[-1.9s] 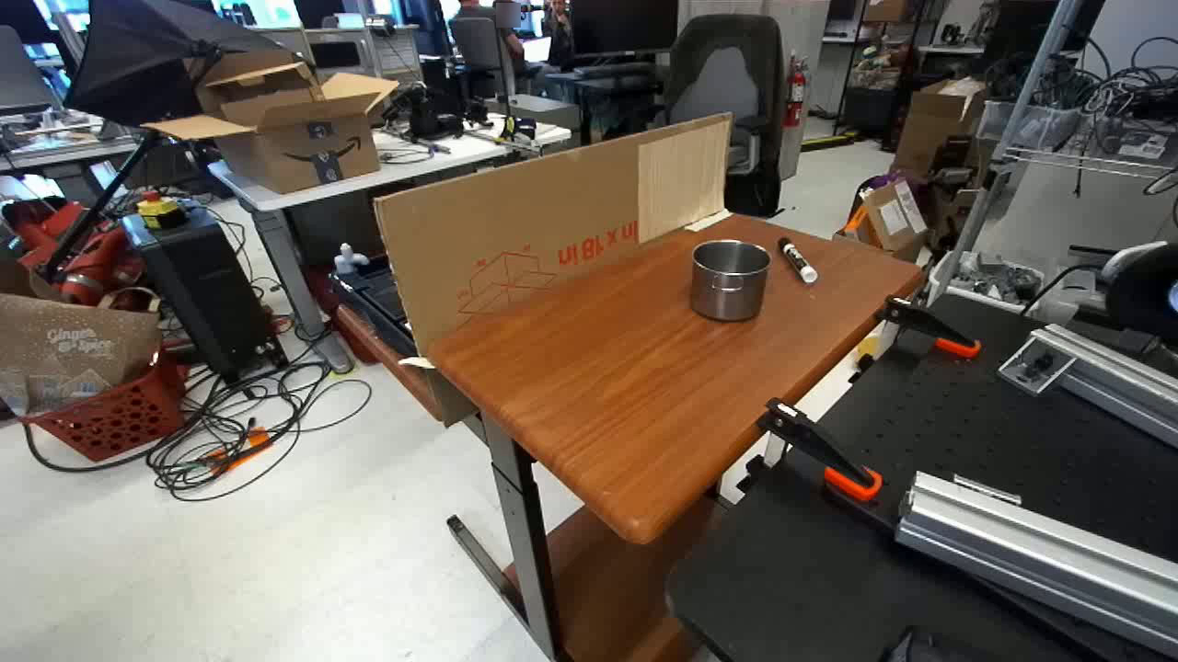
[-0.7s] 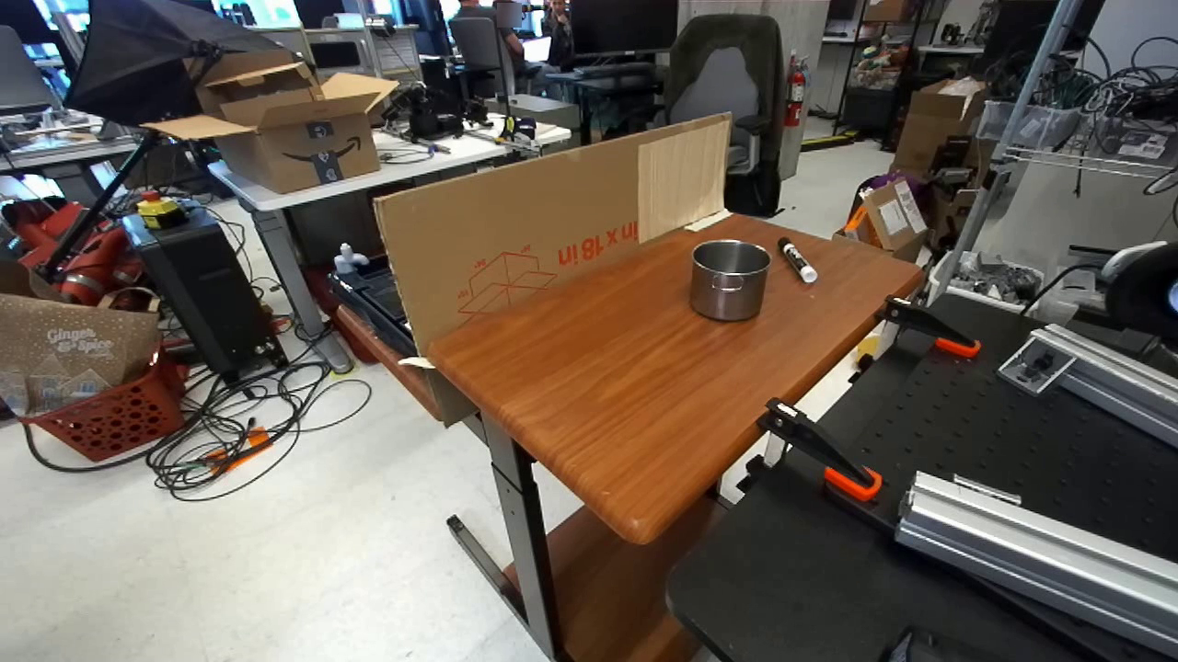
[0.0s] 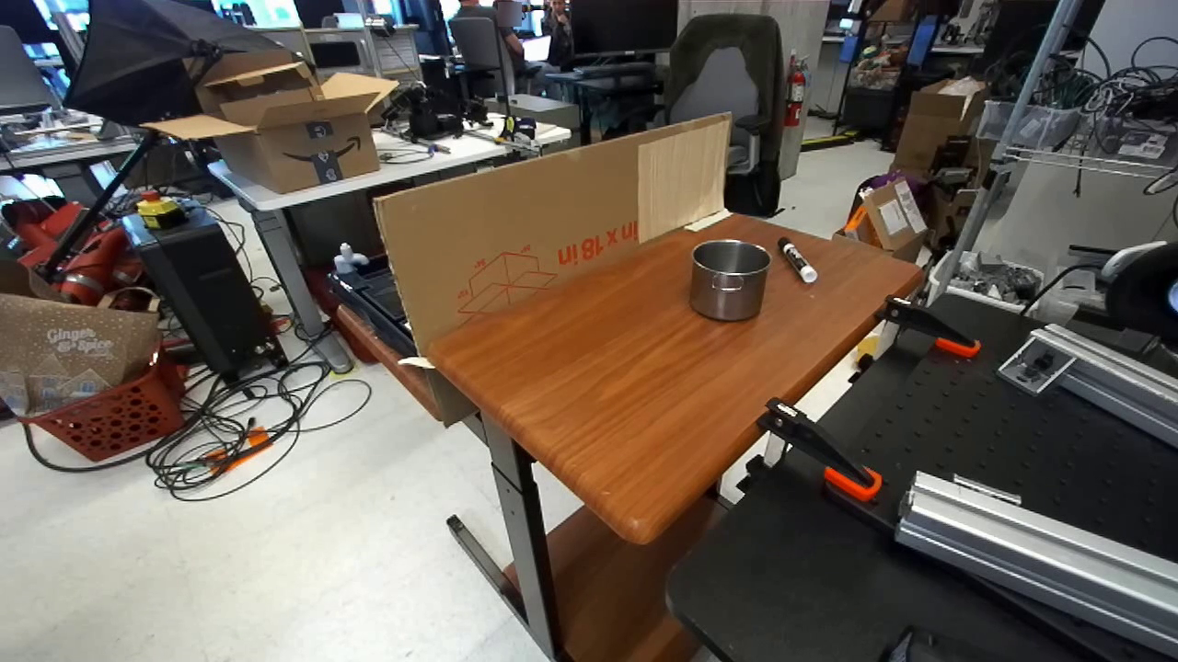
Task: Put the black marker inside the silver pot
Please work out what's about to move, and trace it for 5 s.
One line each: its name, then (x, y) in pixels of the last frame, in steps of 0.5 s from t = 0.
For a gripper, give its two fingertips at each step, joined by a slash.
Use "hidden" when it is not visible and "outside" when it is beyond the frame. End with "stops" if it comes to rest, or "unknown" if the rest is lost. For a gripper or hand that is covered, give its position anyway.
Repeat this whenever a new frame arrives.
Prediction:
black and white marker: (797, 259) (797, 259) (797, 259) (797, 259) (797, 259) (796, 259) (782, 259) (758, 244) (723, 184) (710, 160) (696, 160)
gripper: (914, 64)/(851, 65) (896, 124)/(828, 125) (877, 170)/(812, 169) (856, 200)/(794, 200) (832, 228)/(773, 229) (804, 252)/(753, 254) (779, 250)/(761, 251) (752, 236)/(741, 236) (716, 165)/(704, 167) (699, 139)/(687, 142) (684, 137)/(672, 141)

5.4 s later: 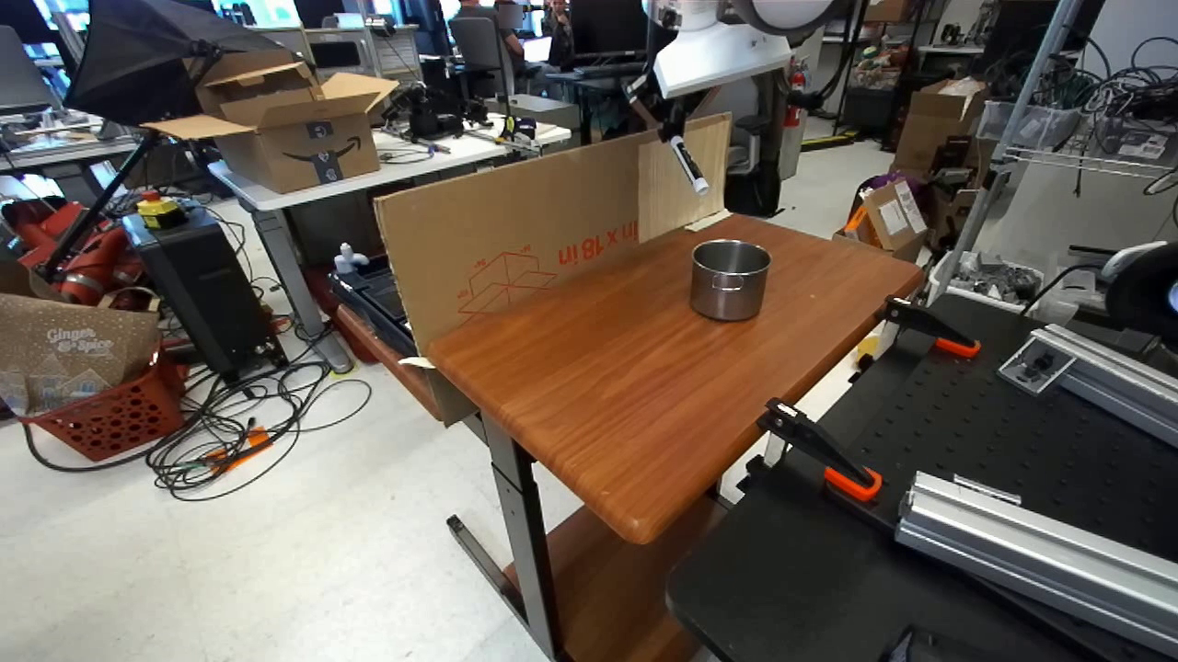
black and white marker: (685, 160) (673, 171) (661, 182) (650, 192) (667, 203) (686, 213) (696, 221) (704, 229) (714, 238) (722, 250) (722, 263)
gripper: (674, 133)/(662, 137) (662, 139)/(650, 143) (647, 153)/(635, 157) (634, 162)/(621, 166) (642, 168)/(630, 172) (666, 182)/(654, 186) (678, 186)/(666, 191) (679, 195)/(667, 200) (692, 205)/(681, 210) (706, 216)/(694, 221) (723, 209)/(682, 226)

